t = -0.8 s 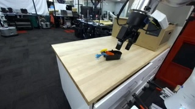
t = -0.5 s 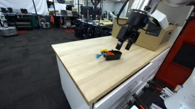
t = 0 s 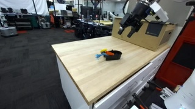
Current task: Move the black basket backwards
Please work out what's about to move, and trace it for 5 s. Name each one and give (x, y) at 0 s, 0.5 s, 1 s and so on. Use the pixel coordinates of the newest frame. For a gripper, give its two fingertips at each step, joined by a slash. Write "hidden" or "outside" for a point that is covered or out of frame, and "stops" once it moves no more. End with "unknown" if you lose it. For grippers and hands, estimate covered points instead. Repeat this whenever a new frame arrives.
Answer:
gripper: (128, 37)/(119, 34) (130, 29)/(123, 27) (130, 29)/(122, 27) (124, 29)/(117, 27) (120, 32)/(113, 31) (117, 37)/(110, 36) (115, 40)/(108, 40) (113, 42)/(106, 42) (112, 42)/(105, 42) (112, 43)/(104, 43) (113, 49)/(105, 50)

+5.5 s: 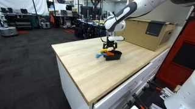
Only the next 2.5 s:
black basket with colorful items: (112, 55) (114, 57) (116, 59) (118, 60) (120, 62) (123, 63)
gripper: (114, 52)/(106, 53) (114, 56)/(107, 56) (116, 57)/(109, 58) (118, 59)/(111, 61) (121, 61)/(115, 64) (115, 57)/(109, 59)

